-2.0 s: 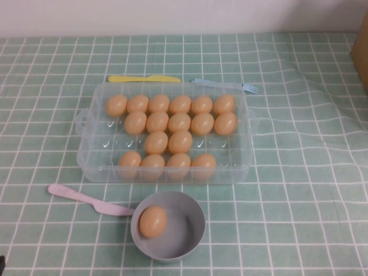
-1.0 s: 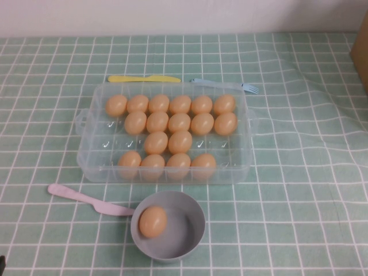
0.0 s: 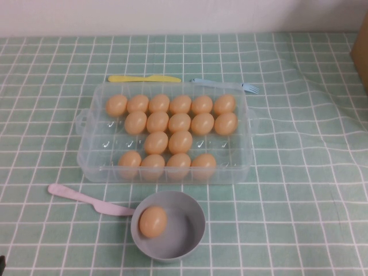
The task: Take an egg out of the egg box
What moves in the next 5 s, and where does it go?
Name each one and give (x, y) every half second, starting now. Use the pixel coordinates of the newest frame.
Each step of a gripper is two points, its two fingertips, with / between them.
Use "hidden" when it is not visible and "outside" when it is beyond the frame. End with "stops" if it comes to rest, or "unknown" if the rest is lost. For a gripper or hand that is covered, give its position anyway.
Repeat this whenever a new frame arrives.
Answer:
robot's right gripper: outside outside (321, 192)/(321, 192) (215, 153)/(220, 151) (195, 149)/(214, 141) (198, 154)/(221, 143) (197, 157)/(219, 143) (196, 159)/(217, 145) (192, 161)/(214, 148) (192, 161)/(214, 148) (191, 166)/(213, 154)

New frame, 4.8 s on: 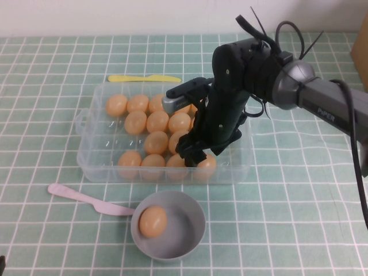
brown egg: (204, 166) (205, 166) (205, 160) (205, 154) (200, 161) (188, 188) (176, 215) stops
robot's right gripper: (191, 165)/(213, 152) (194, 168)/(216, 156) (195, 166)/(216, 154) (196, 169)/(211, 160) (198, 130)/(216, 120) (166, 209)/(184, 191) (162, 226)/(178, 209) (164, 221)/(180, 204) (162, 221)/(181, 202) (213, 212)/(215, 210) (290, 252)/(290, 252)

